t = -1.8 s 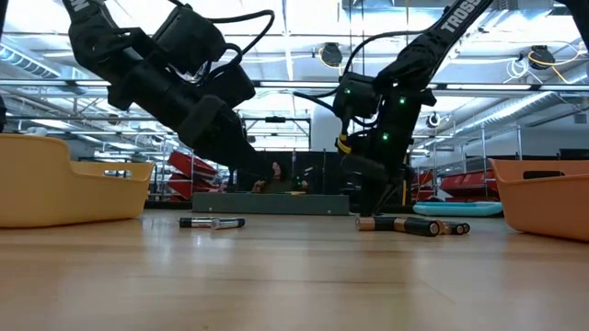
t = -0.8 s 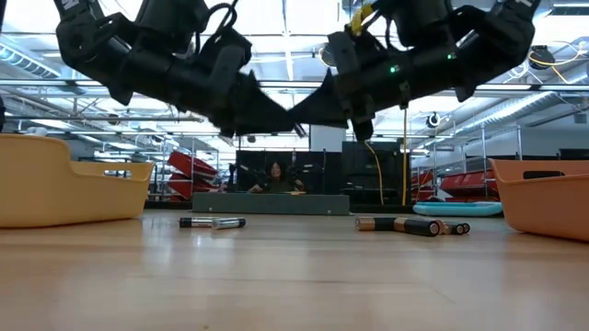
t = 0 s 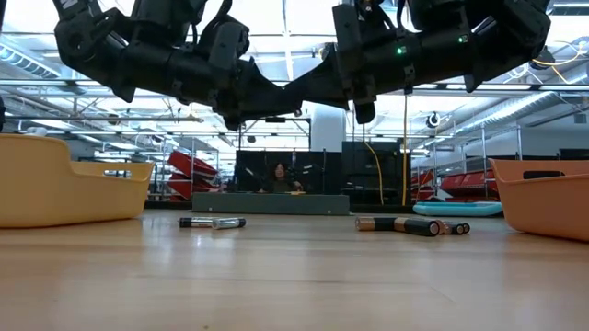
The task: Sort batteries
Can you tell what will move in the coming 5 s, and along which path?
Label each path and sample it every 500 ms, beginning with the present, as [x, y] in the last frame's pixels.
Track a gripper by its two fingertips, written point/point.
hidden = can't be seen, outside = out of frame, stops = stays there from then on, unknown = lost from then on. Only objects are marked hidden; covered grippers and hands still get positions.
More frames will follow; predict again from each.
silver and black battery: [295, 108] [287, 105] [233, 101] [139, 115] [110, 143] hidden hidden hidden hidden hidden hidden
robot's left gripper: [300, 104]/[300, 103] [299, 106]/[300, 104] [254, 97]/[254, 95] [120, 145]/[121, 143] [106, 158]/[110, 152] [160, 157]/[163, 147] [200, 186]/[200, 185] [193, 219]/[191, 223] [192, 227]/[191, 228] [110, 142]/[111, 142] [56, 172]/[59, 172]
robot's right gripper: [287, 88]/[287, 89] [281, 82]/[288, 96] [298, 121]/[305, 129] [312, 133]/[320, 138] [315, 137]/[322, 141] [313, 138]/[320, 143] [319, 149]/[326, 152] stops

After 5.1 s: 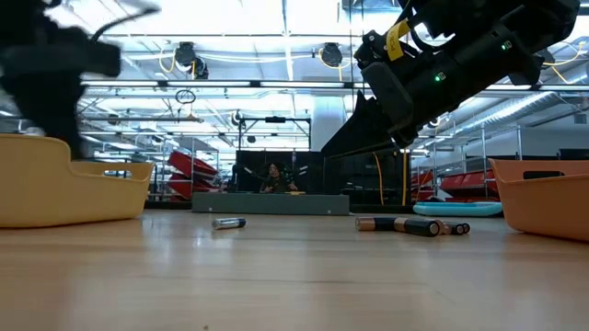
silver and black battery: [228, 223] [228, 223] [228, 223] [228, 222] [206, 185] [94, 165] hidden hidden hidden hidden hidden
copper and black AA battery: [377, 223] [377, 223] [377, 223] [377, 223] [377, 223] [377, 223] [377, 223] [377, 223] [384, 217] [417, 187] [451, 157]
robot's left gripper: [77, 160]/[81, 159] [181, 179]/[187, 173] [227, 210]/[235, 209] [218, 236]/[219, 239] [203, 192]/[203, 192] [96, 163]/[97, 162] [76, 186]/[79, 185] [154, 121]/[152, 119] [190, 102]/[190, 99] [191, 110]/[191, 108] [192, 111]/[193, 110]
robot's right gripper: [323, 152]/[329, 155] [323, 152]/[329, 155] [323, 152]/[329, 155] [325, 155]/[331, 157] [326, 157]/[332, 159] [329, 155]/[335, 157] [327, 153]/[334, 156] [355, 169]/[352, 168] [376, 224]/[365, 217] [366, 236]/[365, 236] [409, 177]/[409, 176]

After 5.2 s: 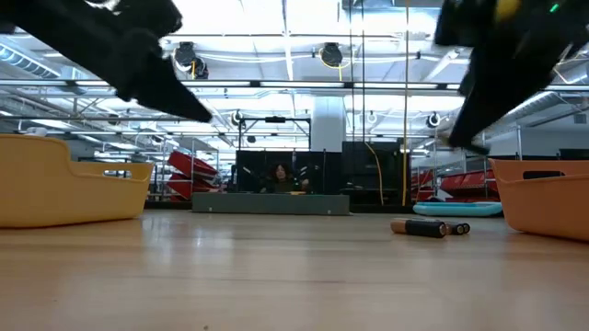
copper and black AA battery: [419, 228] [419, 228] [419, 228] [419, 228] [419, 228] [419, 228] [420, 228] [481, 204] [542, 179] hidden hidden
robot's left gripper: [208, 117]/[211, 117] [240, 136]/[242, 137] [233, 143]/[235, 144] [236, 132]/[237, 131] [230, 129]/[229, 129] [229, 131]/[228, 130] [227, 134]/[226, 135] [226, 135]/[226, 135] [222, 142]/[221, 140] [215, 136]/[212, 131] [215, 136]/[211, 132]
robot's right gripper: [450, 145]/[450, 145] outside outside [418, 135]/[419, 137] [405, 200]/[398, 199] [412, 224]/[405, 221] [415, 249]/[409, 244] [399, 227]/[399, 227] [522, 131]/[522, 131] outside outside

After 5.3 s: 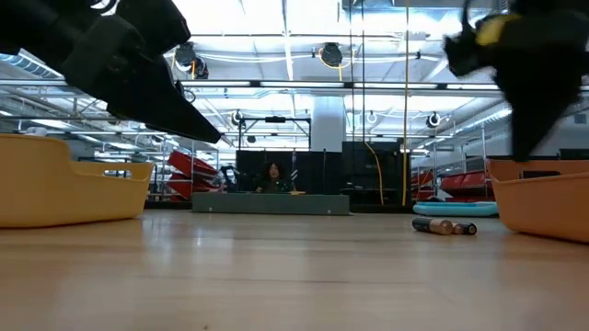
copper and black AA battery: [433, 225] [433, 225] [433, 225] [435, 226] [438, 227] [439, 230] [440, 232] [458, 240] [479, 248] [473, 246] [459, 243]
robot's left gripper: [218, 138]/[215, 134] [219, 137]/[216, 135] [218, 139]/[215, 138] [215, 143]/[212, 142] [215, 143]/[212, 142] [215, 144]/[212, 143] [215, 144]/[212, 142] [215, 144]/[212, 143] [213, 146]/[211, 144] stops
robot's right gripper: [519, 160]/[522, 162] [427, 174]/[436, 174] [417, 207]/[427, 204] [412, 220]/[421, 216] [411, 230]/[417, 226] [408, 228]/[409, 228] [404, 201]/[404, 201] [521, 211]/[517, 212] [525, 283]/[524, 283] [487, 224]/[485, 224] [476, 233]/[462, 225]

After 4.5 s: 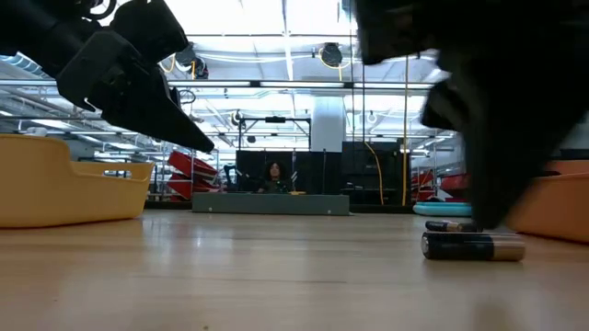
copper and black AA battery: [473, 246] [459, 243] [446, 241] [462, 186] [500, 157] [570, 165] hidden hidden hidden hidden hidden
robot's left gripper: [212, 147]/[209, 145] [211, 147]/[208, 145] [210, 148]/[207, 146] [209, 148]/[206, 146] [209, 148]/[206, 147] [207, 149]/[204, 147] [211, 144]/[208, 144] [226, 132]/[225, 133] [224, 138]/[223, 140] [219, 143]/[217, 145] [218, 143]/[217, 145]
robot's right gripper: [487, 224]/[485, 224] [476, 233]/[462, 225] [441, 262]/[432, 255] [441, 250]/[439, 248] [490, 115]/[490, 115] [584, 155]/[584, 154] outside [457, 112]/[460, 115] [422, 192]/[427, 191] [424, 204]/[430, 203] [420, 204]/[427, 203]

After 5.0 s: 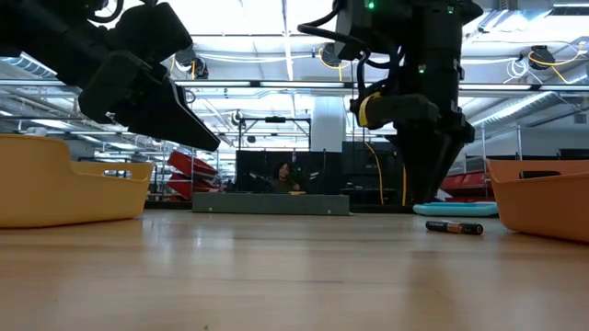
copper and black AAA battery: [444, 226] [444, 226] [430, 213] [420, 190] [504, 139] hidden hidden hidden hidden hidden hidden
robot's left gripper: [218, 143]/[217, 145] [219, 143]/[217, 145] [219, 143]/[217, 145] [218, 143]/[216, 145] [217, 138]/[215, 139] [223, 128]/[220, 127] [232, 109]/[233, 111] [239, 108]/[242, 114] [231, 131]/[232, 135] [224, 139]/[225, 145] [225, 140]/[225, 145]
robot's right gripper: [420, 204]/[427, 203] [429, 230]/[435, 227] [426, 242]/[427, 241] [409, 188]/[409, 188] [486, 132]/[486, 132] [579, 165]/[579, 164] outside [584, 200]/[586, 199] [456, 132]/[459, 134] [424, 185]/[428, 186] [442, 207]/[447, 207]

